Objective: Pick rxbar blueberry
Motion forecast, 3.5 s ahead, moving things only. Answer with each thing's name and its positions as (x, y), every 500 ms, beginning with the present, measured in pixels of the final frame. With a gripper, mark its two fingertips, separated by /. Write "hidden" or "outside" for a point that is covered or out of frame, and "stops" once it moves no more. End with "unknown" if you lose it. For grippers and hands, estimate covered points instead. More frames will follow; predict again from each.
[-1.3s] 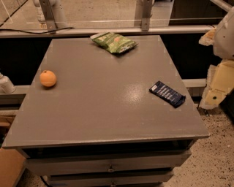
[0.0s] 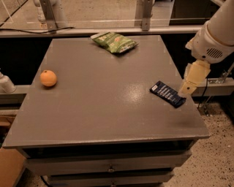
dark blue rxbar blueberry bar: (167, 94) (167, 94) (167, 94) (167, 95) (167, 96) (172, 98) (176, 99) (176, 101)
robot gripper: (182, 95)/(187, 46) (175, 99)/(182, 56) (169, 103)/(177, 64) (165, 107)/(173, 73) (163, 108)/(167, 87) (167, 105)/(169, 89) (170, 102)/(171, 91) (170, 104)/(171, 91)

